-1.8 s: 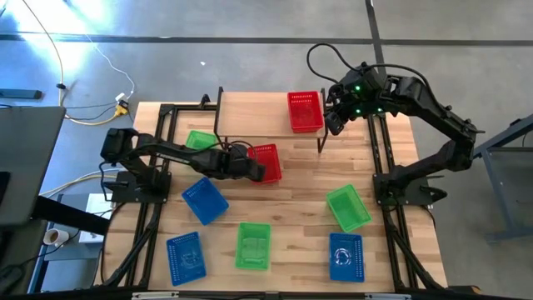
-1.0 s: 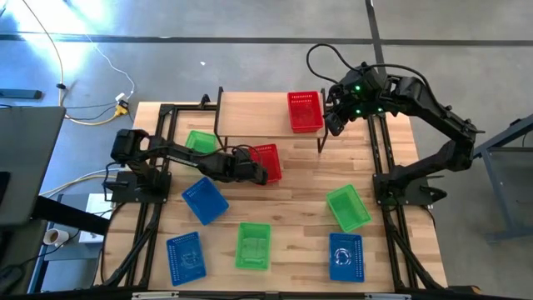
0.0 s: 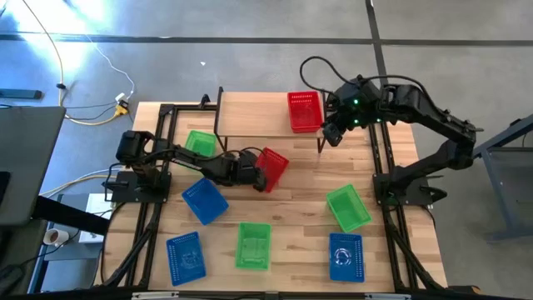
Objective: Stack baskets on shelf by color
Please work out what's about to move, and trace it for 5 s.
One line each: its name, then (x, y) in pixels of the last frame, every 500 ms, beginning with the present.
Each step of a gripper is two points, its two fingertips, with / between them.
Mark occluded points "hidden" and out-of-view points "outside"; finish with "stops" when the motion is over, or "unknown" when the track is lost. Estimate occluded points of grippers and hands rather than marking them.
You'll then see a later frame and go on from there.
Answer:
red plastic basket: (269, 169) (274, 173) (277, 176) (280, 173) (277, 167) (276, 162) (277, 161) stops
robot's left gripper: (254, 168)/(254, 168) (259, 171)/(259, 171) (263, 170)/(263, 170) (265, 165)/(265, 165) (260, 159)/(260, 159) (259, 156)/(259, 156) (260, 155)/(260, 155) (261, 155)/(261, 155) (262, 155)/(262, 155) (264, 156)/(265, 157) (266, 162)/(272, 170)
robot's right gripper: (321, 126)/(324, 122) (318, 137)/(321, 133) (314, 149)/(318, 145) (309, 169)/(314, 166) (309, 178)/(313, 176) (300, 175)/(305, 173) (290, 169)/(296, 168) (284, 169)/(290, 168) (286, 162)/(287, 162) (286, 159)/(286, 159) (288, 158)/(288, 158)

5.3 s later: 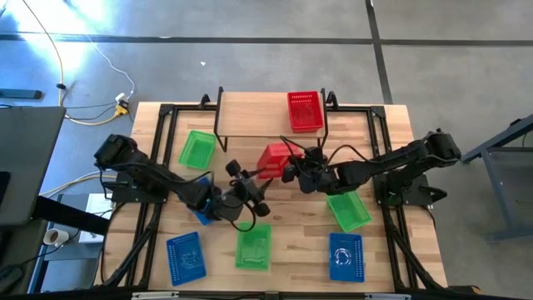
red plastic basket: (280, 160) (284, 154) (295, 126) (306, 99) (312, 85) (310, 88) (308, 90) (309, 97) (310, 104) stops
robot's left gripper: (266, 169)/(272, 178) (255, 178)/(261, 187) (255, 164)/(261, 173) (262, 146)/(268, 155) (261, 138)/(266, 146) (255, 126)/(261, 135) stops
robot's right gripper: (288, 157)/(288, 157) (293, 150)/(293, 150) (306, 120)/(306, 120) (329, 85)/(329, 85) (322, 77)/(322, 77) (319, 88)/(319, 88) (318, 89)/(318, 89) (318, 99)/(318, 99) stops

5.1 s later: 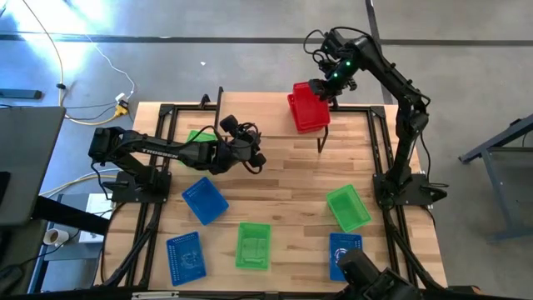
robot's right gripper: (320, 101)/(321, 101) (317, 97)/(321, 96) (318, 81)/(322, 80) (307, 101)/(311, 98) (301, 102)/(305, 100) (301, 110)/(305, 108) (306, 102)/(310, 99) (327, 101)/(332, 98) (328, 107)/(333, 104) (324, 113)/(328, 111) (324, 113)/(328, 111)

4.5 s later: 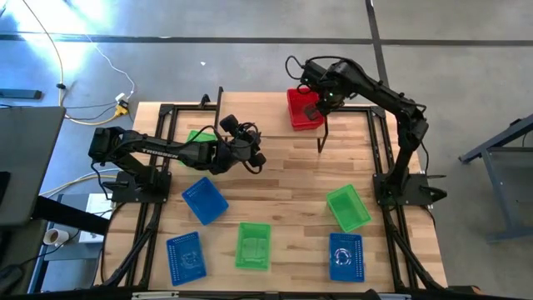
robot's left gripper: (254, 124)/(260, 132) (254, 123)/(260, 131) (238, 119)/(244, 127) (219, 128)/(226, 136) (211, 138)/(218, 145) (204, 147)/(211, 153) (194, 142)/(202, 147) (181, 135)/(189, 139) (180, 144)/(188, 147) (180, 151)/(187, 154) (182, 151)/(184, 152)
robot's right gripper: (324, 113)/(328, 111) (324, 113)/(328, 111) (332, 105)/(336, 102) (333, 107)/(337, 104) (329, 140)/(332, 136) (332, 158)/(335, 154) (327, 163)/(329, 159) (326, 163)/(329, 159) stops

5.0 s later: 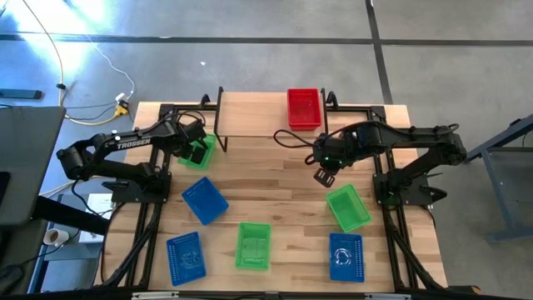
green plastic basket: (197, 150) (195, 144) (193, 138) (191, 130) (192, 114) (201, 105) (220, 111) (238, 124) (248, 135) (254, 143) (254, 140)
robot's left gripper: (182, 151)/(184, 152) (179, 146)/(179, 146) (179, 140)/(179, 140) (178, 136)/(178, 136) (178, 118)/(178, 118) (184, 108)/(184, 108) (205, 114)/(205, 114) (222, 126)/(222, 126) (231, 142)/(231, 142) (236, 149)/(236, 149) (237, 146)/(237, 146)
robot's right gripper: (323, 165)/(325, 161) (322, 165)/(325, 161) (322, 164)/(324, 160) (318, 164)/(321, 160) (318, 164)/(321, 160) (314, 164)/(316, 160) (308, 162)/(310, 158) (300, 165)/(303, 161) (290, 171)/(293, 167) (286, 173)/(289, 169) (280, 156)/(286, 150)

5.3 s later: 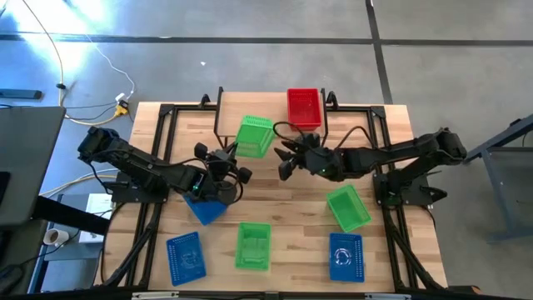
green plastic basket: (254, 137) (255, 137) (259, 136) (259, 135) (262, 137) (270, 140) (294, 144) (319, 155) (346, 179) (353, 204) (351, 205)
robot's left gripper: (237, 143)/(237, 143) (237, 143)/(237, 143) (241, 142)/(241, 142) (242, 143)/(242, 143) (245, 146)/(250, 150) (241, 150)/(249, 157) (242, 157)/(248, 165) stops
robot's right gripper: (274, 148)/(281, 143) (273, 139)/(279, 134) (268, 141)/(274, 136) (270, 136)/(270, 136) (271, 136)/(271, 135) (279, 136)/(279, 136) (300, 142)/(300, 142) (338, 140)/(338, 140) (356, 170)/(356, 170) (360, 193)/(360, 193) (359, 195)/(359, 195)

